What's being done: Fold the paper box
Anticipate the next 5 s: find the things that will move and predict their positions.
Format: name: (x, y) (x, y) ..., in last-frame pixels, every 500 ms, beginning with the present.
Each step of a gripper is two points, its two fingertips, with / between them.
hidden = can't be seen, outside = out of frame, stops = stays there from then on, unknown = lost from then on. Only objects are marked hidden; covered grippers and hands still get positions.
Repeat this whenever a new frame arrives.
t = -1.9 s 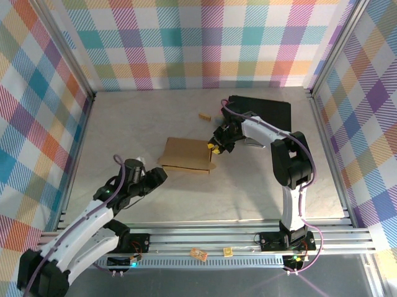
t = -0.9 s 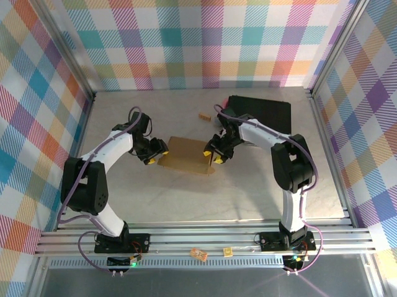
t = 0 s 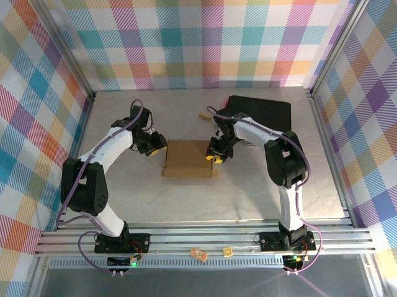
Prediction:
brown cardboard box: (189, 159) (192, 159) (193, 159) (193, 159) (194, 159) (195, 158) (192, 155) (190, 150) stops
robot's left gripper: (158, 151)/(165, 148) (162, 157)/(169, 155) (161, 155)/(168, 152) (162, 156)/(169, 154) (163, 157)/(170, 155) (164, 158)/(170, 155) (155, 144)/(167, 139) (158, 150)/(169, 136) (165, 151)/(172, 138) (169, 147)/(173, 138) (170, 145)/(172, 137)
robot's right gripper: (209, 159)/(215, 161) (213, 156)/(217, 157) (215, 154)/(218, 155) (215, 154)/(218, 154) (217, 154)/(220, 154) (216, 154)/(219, 154) (217, 154)/(217, 154) (218, 154)/(218, 154) (216, 157)/(216, 157) (215, 156)/(215, 156) (214, 154)/(216, 155)

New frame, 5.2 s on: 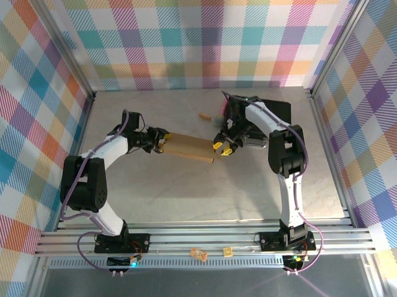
brown cardboard box: (189, 148) (189, 151) (186, 156) (184, 157) (181, 157) (179, 157) (178, 155) (178, 154) (177, 152) (177, 150) (176, 149)
robot's left gripper: (169, 145)/(171, 138) (165, 151)/(167, 143) (163, 161)/(164, 153) (162, 164)/(162, 156) (160, 166)/(160, 158) (160, 168)/(160, 160) (159, 166)/(159, 159) (159, 166)/(159, 159) (159, 164)/(159, 157) stops
robot's right gripper: (214, 150)/(221, 154) (222, 128)/(231, 132) (223, 144)/(230, 141) (209, 159)/(216, 144) (198, 156)/(202, 139) (193, 153)/(196, 137) (197, 147)/(201, 138) (201, 140)/(205, 135) (203, 140)/(207, 135) (204, 137)/(204, 137) (203, 137)/(203, 137)

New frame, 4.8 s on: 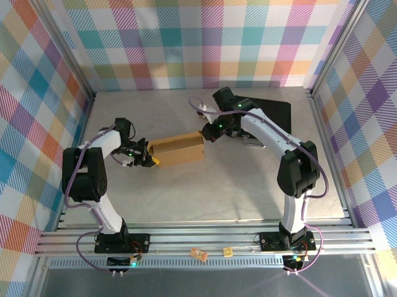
robot's left gripper: (158, 162)/(158, 155) (158, 162)/(158, 155) (158, 162)/(158, 155) (158, 162)/(158, 155) (158, 162)/(158, 155) (158, 162)/(158, 155) (158, 162)/(157, 155) (156, 160)/(156, 152) (149, 154)/(149, 141) (124, 130)/(129, 125) (137, 146)/(146, 145)

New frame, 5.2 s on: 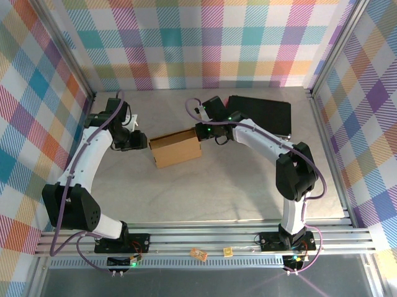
robot's left gripper: (136, 147)/(145, 146) (142, 144)/(149, 144) (146, 142)/(149, 142) (147, 139)/(148, 139) (148, 141)/(148, 141) (150, 140)/(150, 140) (154, 139)/(154, 139) (155, 142)/(156, 142) (156, 146)/(156, 146) (155, 148)/(155, 148) (158, 145)/(159, 145)

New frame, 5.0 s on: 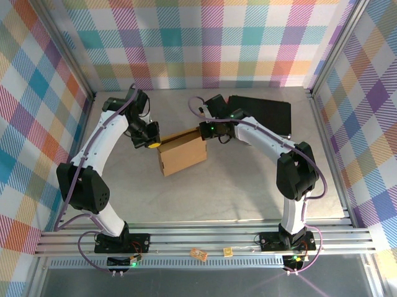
brown cardboard box: (182, 152) (184, 153) (185, 154) (187, 155) (189, 155) (189, 157) stops
robot's left gripper: (158, 145)/(159, 145) (161, 146)/(161, 146) (160, 148)/(161, 148) (161, 151)/(162, 151) (162, 152)/(163, 152) (163, 151)/(163, 151) (164, 150)/(166, 150) (162, 150)/(171, 146) (162, 158)/(168, 142) (175, 161)/(175, 139) (175, 160)/(175, 140)
robot's right gripper: (203, 133)/(203, 133) (204, 133)/(204, 133) (204, 135)/(206, 135) (203, 137)/(208, 136) (202, 136)/(210, 136) (211, 142)/(211, 142) stops

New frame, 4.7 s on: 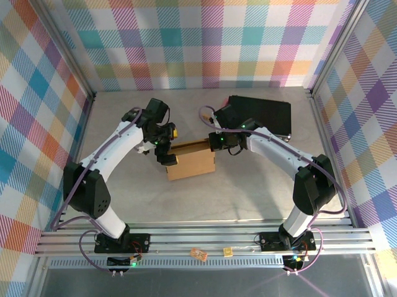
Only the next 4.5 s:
robot's left gripper: (176, 160)/(175, 139) (174, 163)/(175, 145) (174, 159)/(174, 151) stops
robot's right gripper: (212, 144)/(212, 144) (212, 144)/(212, 144) (212, 144)/(212, 144) (212, 145)/(212, 144) (211, 146)/(215, 146) (209, 139)/(217, 139) (209, 134)/(213, 135) (213, 140)/(215, 141) (214, 143)/(214, 143) (220, 146)/(224, 147)

